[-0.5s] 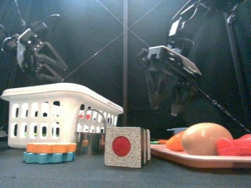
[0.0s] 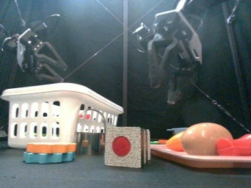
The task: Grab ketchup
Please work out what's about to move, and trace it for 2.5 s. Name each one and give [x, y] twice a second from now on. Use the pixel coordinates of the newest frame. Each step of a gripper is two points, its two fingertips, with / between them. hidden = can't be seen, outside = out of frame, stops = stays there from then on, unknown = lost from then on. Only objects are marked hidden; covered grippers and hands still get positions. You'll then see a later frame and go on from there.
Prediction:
red toy ketchup bottle: [245, 146] [245, 146] [245, 146] [245, 146] [245, 146] [233, 146]
brown egg: [207, 139] [207, 139] [207, 139] [207, 139] [207, 139] [193, 140]
right gripper: [155, 87]/[172, 104] [227, 103]/[212, 113] [225, 112]/[210, 118] [250, 134]/[238, 136] [250, 146]/[241, 144] [250, 148]/[244, 145]

